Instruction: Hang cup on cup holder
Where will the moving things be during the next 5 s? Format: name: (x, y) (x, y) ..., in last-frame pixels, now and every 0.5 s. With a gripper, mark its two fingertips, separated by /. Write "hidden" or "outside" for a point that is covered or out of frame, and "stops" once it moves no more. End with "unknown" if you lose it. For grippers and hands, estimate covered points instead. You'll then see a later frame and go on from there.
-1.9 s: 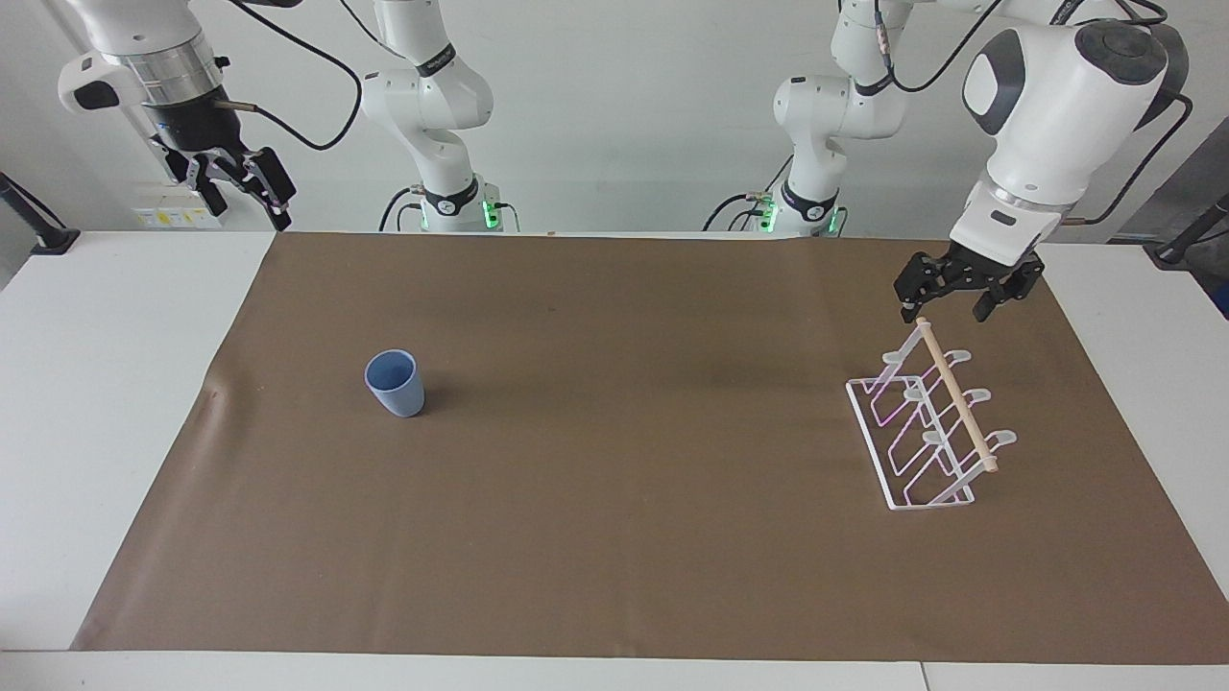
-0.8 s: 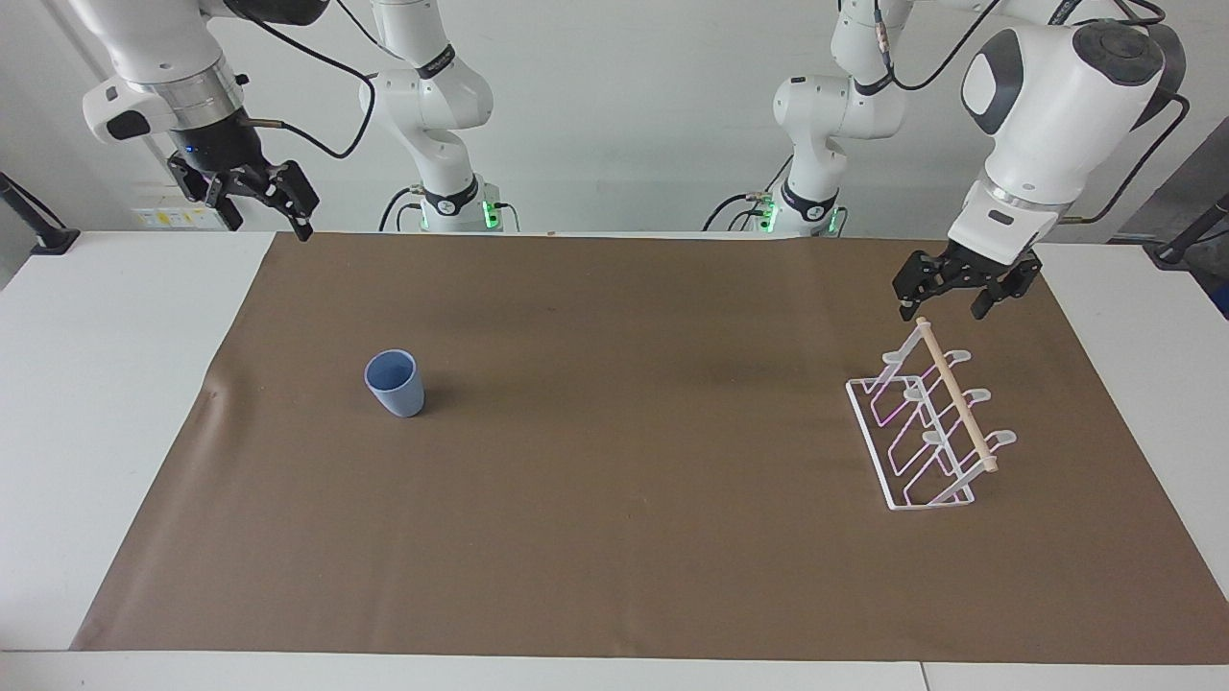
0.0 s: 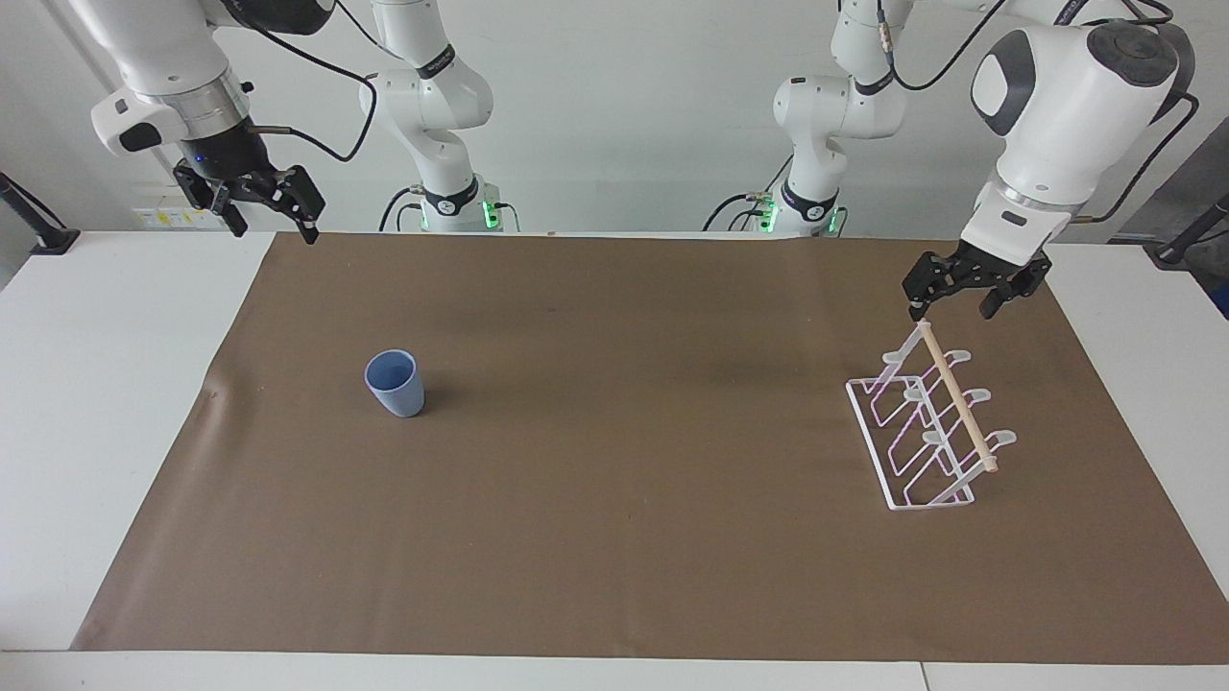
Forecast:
blue cup: (396, 382) (396, 382) (396, 382) (396, 382) (396, 382) (396, 382) (400, 385) (416, 369) (485, 327) (571, 293) (630, 295)
robot's left gripper: (918, 316)/(984, 313) (918, 316)/(984, 313) (918, 316)/(984, 313) (918, 316)/(984, 313) (925, 315)/(991, 311) (928, 315)/(993, 310) (928, 315)/(993, 310) (927, 312)/(993, 308) (905, 314)/(953, 317) (844, 297)/(871, 308) (761, 309)/(765, 319)
robot's right gripper: (241, 230)/(309, 237) (247, 243)/(314, 250) (294, 311)/(356, 315) (327, 359)/(385, 357) (330, 371)/(386, 366) (340, 379)/(386, 375) (365, 382)/(368, 381) (385, 362)/(388, 362) (474, 316)/(475, 315) (542, 292)/(543, 291) (602, 290)/(603, 290)

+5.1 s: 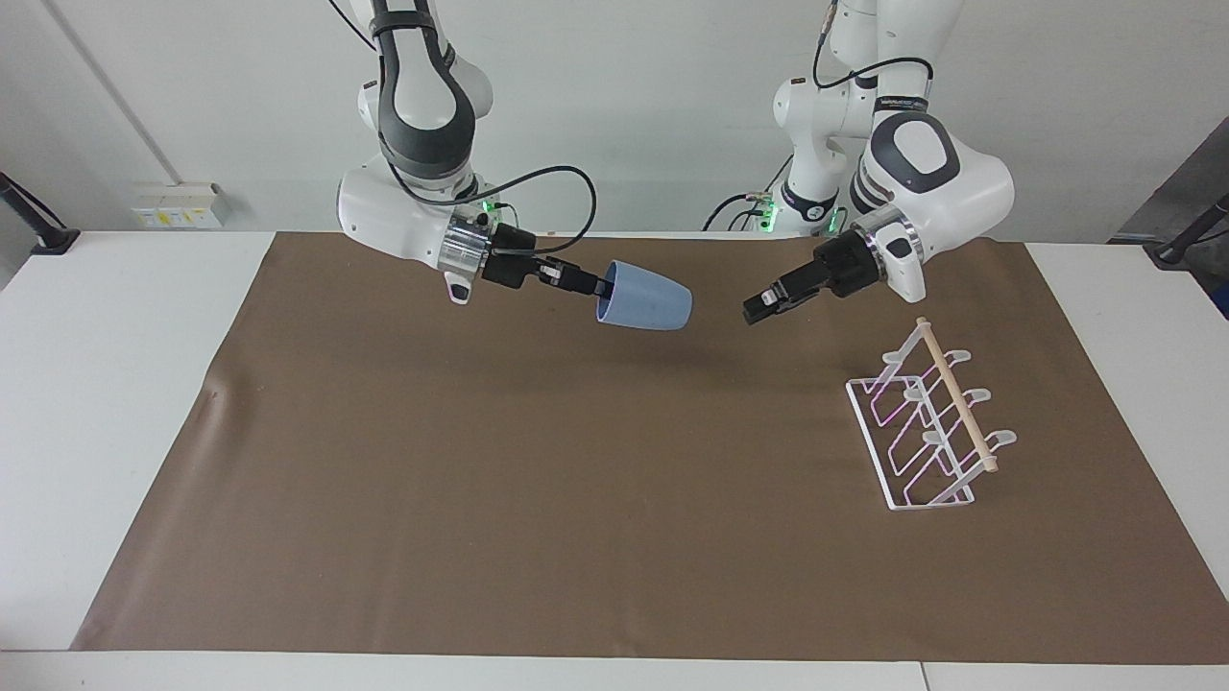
blue cup: (643, 298) (646, 302) (649, 303) (649, 303) (649, 301) (649, 301) (648, 301) (640, 302) (647, 316) (676, 341) (748, 370)
robot's left gripper: (750, 313)/(748, 321) (701, 315)/(691, 318) (701, 330)/(691, 328) (692, 334)/(683, 327) (686, 330)/(674, 318) (673, 323)/(660, 310) (669, 324)/(658, 314) (662, 326)/(652, 317) (659, 329)/(653, 322) (709, 368)/(713, 364) (757, 385)/(772, 382)
robot's right gripper: (615, 292)/(615, 293) (620, 297)/(620, 298) (622, 297)/(622, 297) (622, 298)/(622, 298) (623, 296)/(624, 296) (623, 296)/(624, 296) (622, 296)/(623, 297) (618, 298)/(621, 300) (606, 292)/(621, 300) (547, 310)/(579, 315) (438, 333)/(488, 339)

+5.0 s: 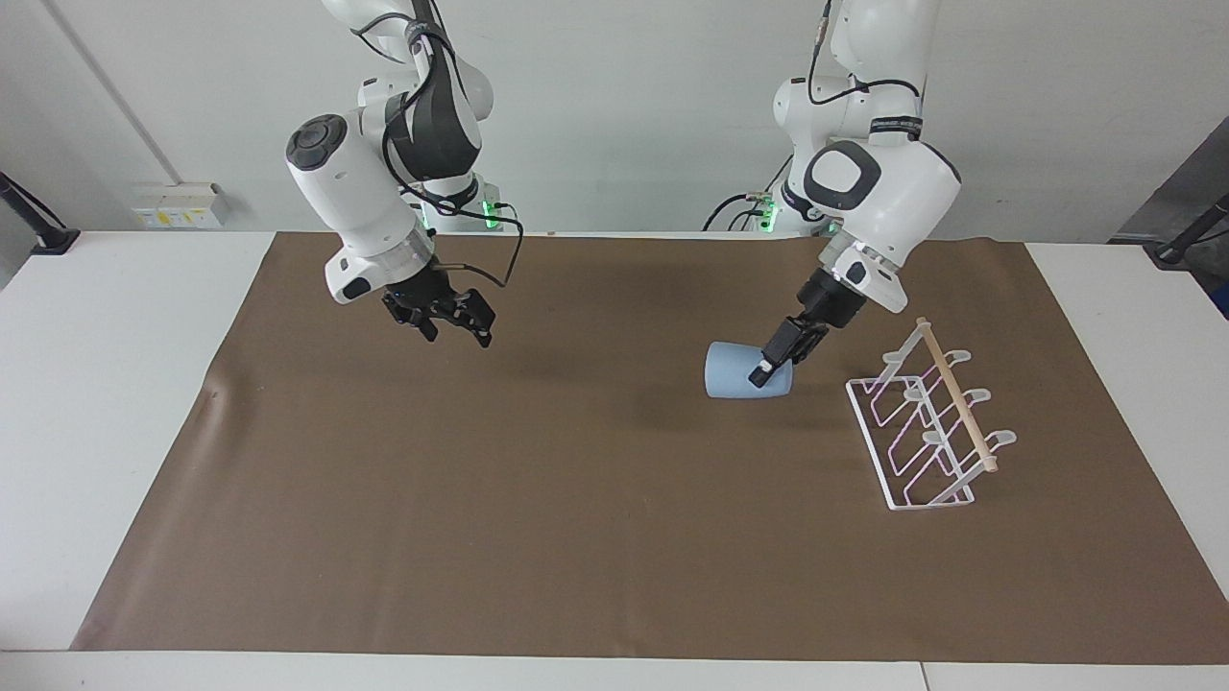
blue cup: (747, 370) (775, 367) (856, 367) (921, 373) (941, 384) (959, 409) (956, 431) (957, 434) (947, 434) (947, 434) (908, 453)
robot's left gripper: (755, 385)/(769, 382) (809, 387)/(835, 383) (878, 381)/(917, 374) (930, 385)/(973, 375) (945, 398)/(990, 390) (955, 431)/(1000, 421) (957, 440)/(1001, 431) (956, 442)/(1000, 432) (944, 442)/(988, 434) stops
robot's right gripper: (442, 333)/(491, 338) (362, 311)/(420, 318) (281, 269)/(345, 278) (254, 224)/(321, 234) stops

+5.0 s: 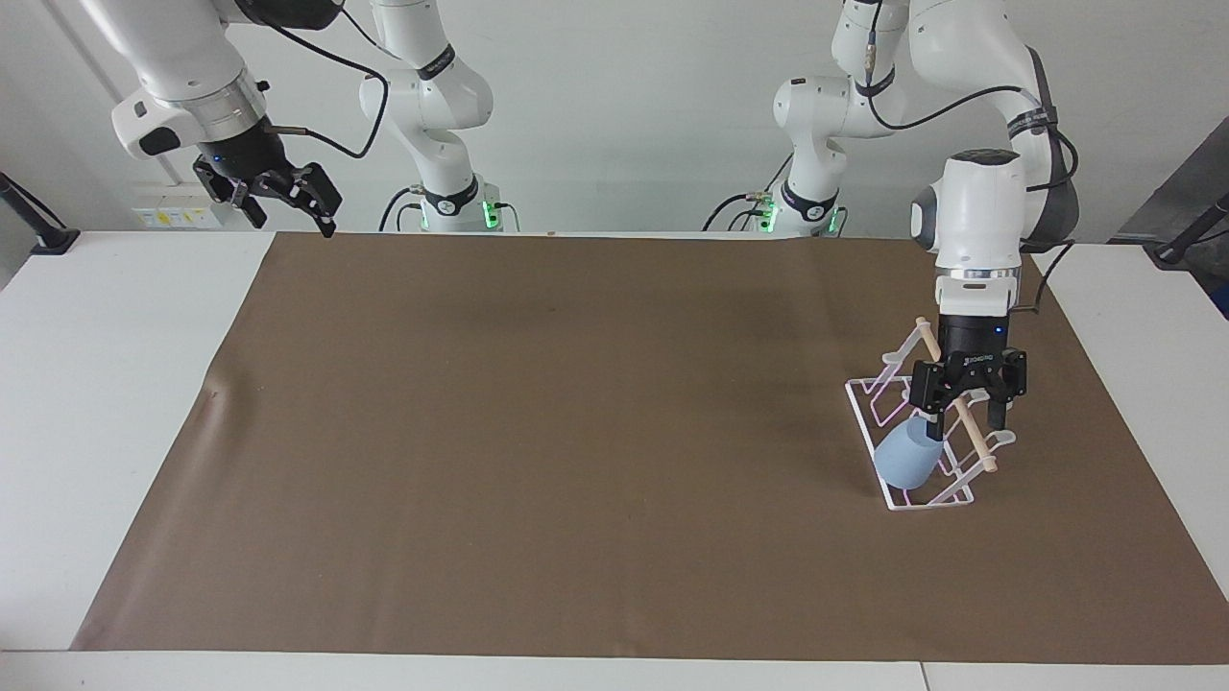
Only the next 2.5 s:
robot's left gripper: (940, 439)/(995, 429) (940, 439)/(996, 428) (956, 435)/(1009, 421) (941, 413)/(997, 399) (925, 370)/(981, 361) (919, 314)/(976, 308)

